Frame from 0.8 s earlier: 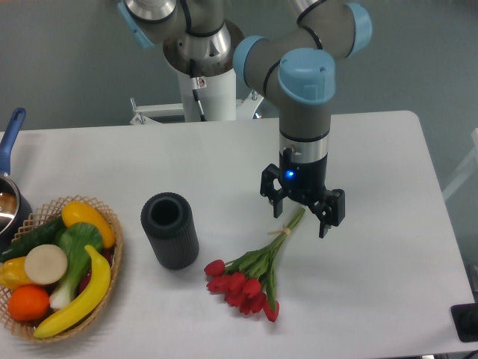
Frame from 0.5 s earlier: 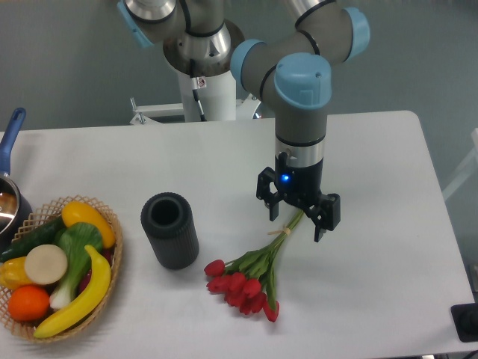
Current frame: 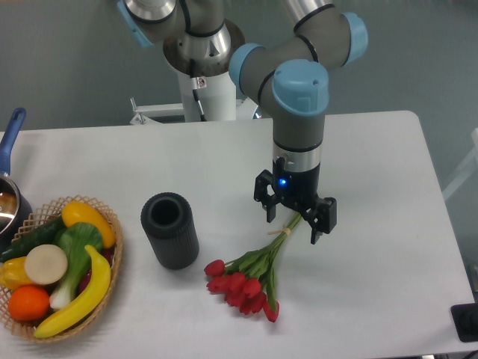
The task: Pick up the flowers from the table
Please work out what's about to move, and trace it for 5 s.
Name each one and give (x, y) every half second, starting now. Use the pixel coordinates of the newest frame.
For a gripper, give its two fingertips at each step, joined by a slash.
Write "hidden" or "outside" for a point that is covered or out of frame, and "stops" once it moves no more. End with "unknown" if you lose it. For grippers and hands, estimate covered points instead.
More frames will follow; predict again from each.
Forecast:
gripper: (313, 239)/(273, 220) (313, 254)/(277, 231) (302, 262)/(266, 239) (297, 261)/(262, 238) (289, 258)/(257, 235) (282, 262)/(251, 238) (282, 264)/(251, 240) (282, 265)/(251, 241) (277, 265)/(254, 247) (272, 261)/(258, 250) (271, 261)/(260, 253)

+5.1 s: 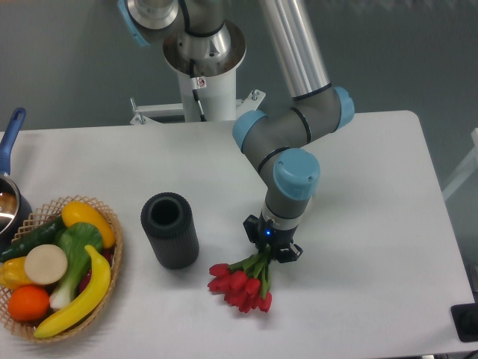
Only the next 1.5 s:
red tulip bouquet: (252, 271) (255, 272) (258, 280) (258, 291)
gripper: (271, 261)/(260, 253) (272, 261)/(264, 255) (280, 265)/(270, 259) (279, 279)/(267, 272)

